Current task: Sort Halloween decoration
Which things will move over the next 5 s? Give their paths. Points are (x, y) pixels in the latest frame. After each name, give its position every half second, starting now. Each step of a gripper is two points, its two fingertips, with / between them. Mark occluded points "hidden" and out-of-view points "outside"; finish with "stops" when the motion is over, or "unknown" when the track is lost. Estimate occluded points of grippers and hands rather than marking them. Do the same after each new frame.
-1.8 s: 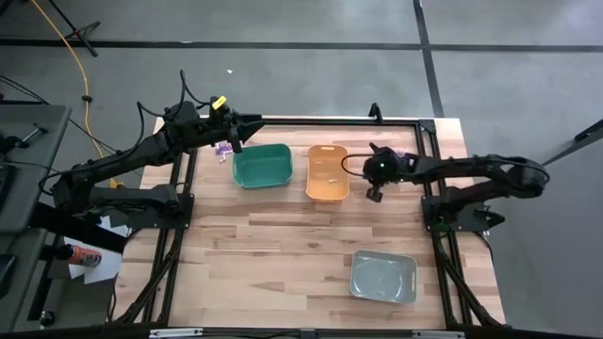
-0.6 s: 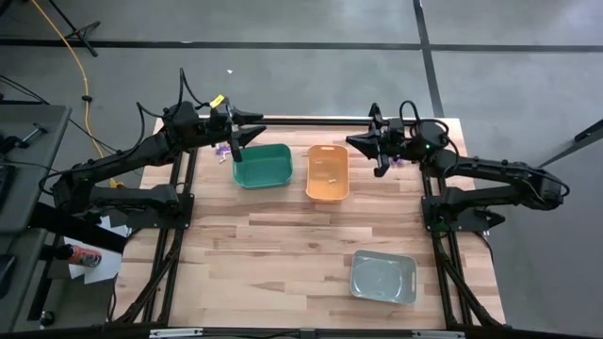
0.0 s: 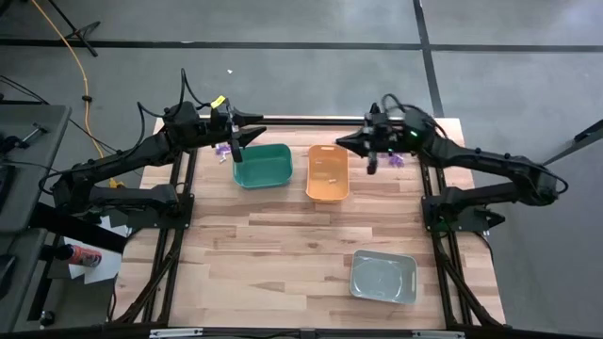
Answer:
small white toy bone: (334, 142) hidden hidden hidden (321, 180) stops
robot's left gripper: (263, 118)/(266, 127) (263, 120)/(266, 129) (263, 120)/(266, 129) (263, 120)/(266, 129) (263, 120)/(266, 129) (263, 120)/(266, 129) (263, 121)/(266, 130) (264, 122)/(266, 131) (238, 109)/(247, 114) (206, 157)/(215, 158) (201, 153)/(211, 153)
robot's right gripper: (335, 142)/(335, 142) (322, 159)/(322, 159) (322, 176)/(322, 176) (318, 178)/(318, 178) (319, 174)/(321, 168) (332, 152)/(333, 141) (342, 130)/(343, 122) (342, 136)/(342, 126) stops

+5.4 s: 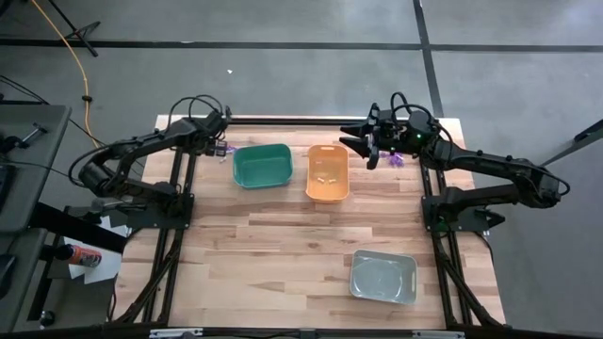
green plastic bin: (263, 166) (267, 166) (271, 167) (271, 167) (275, 167) stops
small white toy bone: (222, 160) hidden hidden hidden hidden hidden hidden (238, 101) (253, 117) (282, 135) (308, 144)
robot's left gripper: (194, 147)/(204, 149) (200, 150)/(210, 152) (211, 152)/(220, 154) (217, 158)/(226, 160) (220, 160)/(227, 162) (223, 162)/(227, 164) (220, 165)/(221, 165) (239, 132)/(239, 132) (256, 125)/(256, 125) (265, 128)/(265, 129) (321, 155)/(321, 155)
robot's right gripper: (340, 138)/(341, 129) (340, 138)/(341, 130) (340, 139)/(341, 130) (340, 139)/(341, 130) (340, 139)/(341, 131) (339, 141)/(341, 133) (339, 141)/(341, 133) (341, 137)/(341, 128) (344, 137)/(343, 127) (343, 140)/(342, 130) (354, 120)/(354, 109)

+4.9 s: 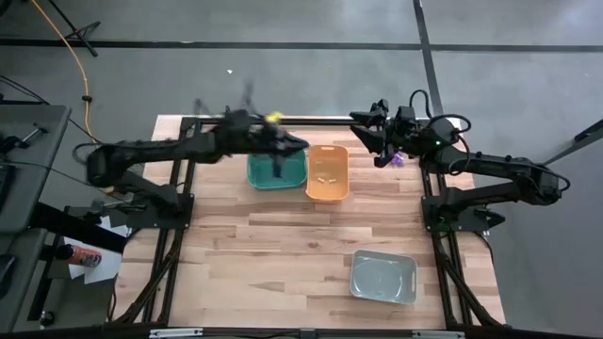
green plastic bin: (277, 167) (277, 167) (277, 167) (278, 162) (280, 153) (279, 151) (279, 151) (279, 152) (269, 154) stops
small white toy bone: (308, 144) hidden hidden hidden hidden (328, 175) stops
robot's left gripper: (311, 147)/(311, 147) (337, 171)/(337, 172) (328, 175)/(328, 175) (328, 174)/(328, 175) (328, 174)/(329, 176) (315, 153)/(317, 160) (276, 138)/(277, 140) (252, 151)/(252, 151) (248, 166)/(248, 166) (261, 152)/(261, 152) (278, 124)/(278, 124)
robot's right gripper: (352, 124)/(352, 113) (350, 122)/(350, 111) (344, 128)/(345, 118) (344, 125)/(346, 116) (344, 125)/(346, 116) (344, 125)/(346, 116) (344, 125)/(346, 115) (345, 122)/(347, 112) (344, 122)/(347, 113) (345, 117)/(348, 110) (360, 124)/(369, 119)

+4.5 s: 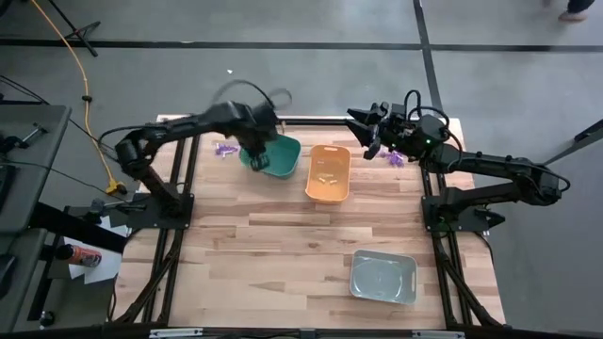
small white toy bone: (390, 158) (390, 158) (390, 158) hidden hidden hidden hidden hidden hidden (350, 120) (347, 130)
robot's left gripper: (261, 152)/(261, 152) (278, 124)/(278, 124) (282, 152)/(282, 152) (282, 151)/(282, 151) (282, 151)/(282, 151) (282, 151)/(282, 151) (282, 151)/(282, 151) (282, 150)/(282, 150) (282, 149)/(282, 149) (284, 146)/(284, 146) (289, 135)/(289, 135)
robot's right gripper: (345, 117)/(348, 110) (360, 124)/(369, 119) (394, 149)/(405, 149) (398, 156)/(405, 156) (396, 159)/(402, 159) (396, 162)/(402, 161) (399, 162)/(399, 162) (398, 160)/(398, 160) (379, 135)/(379, 135) (350, 121)/(350, 121) (347, 132)/(347, 132)

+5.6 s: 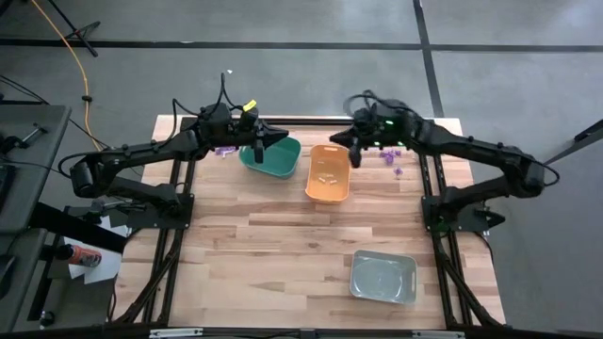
small white toy bone: (330, 138) hidden hidden hidden hidden hidden hidden (320, 173) stops
robot's left gripper: (288, 133)/(288, 133) (288, 133)/(288, 133) (288, 133)/(288, 133) (288, 133)/(288, 133) (288, 133)/(288, 133) (288, 135)/(288, 135) (288, 135)/(288, 135) (288, 136)/(288, 136) (287, 139)/(287, 139) (282, 143)/(282, 143) (280, 147)/(280, 147)
robot's right gripper: (331, 139)/(331, 139) (324, 158)/(324, 158) (326, 168)/(326, 168) (325, 171)/(325, 171) (321, 172)/(321, 172) (320, 173)/(320, 173) (321, 172)/(322, 169) (327, 164)/(329, 155) (341, 147)/(344, 137) stops

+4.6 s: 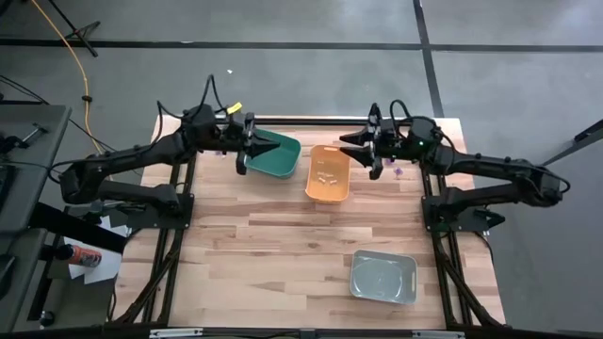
small white toy bone: (224, 154) (224, 154) (224, 154) hidden hidden hidden hidden hidden hidden (252, 105) (281, 136)
robot's left gripper: (280, 146)/(280, 146) (280, 147)/(280, 147) (258, 112)/(261, 115) (215, 151)/(225, 151) (214, 158)/(224, 157) (217, 157)/(226, 156) (222, 157)/(227, 157) (224, 159)/(224, 159) (220, 152)/(220, 152) (254, 105)/(254, 105) (286, 146)/(286, 147)

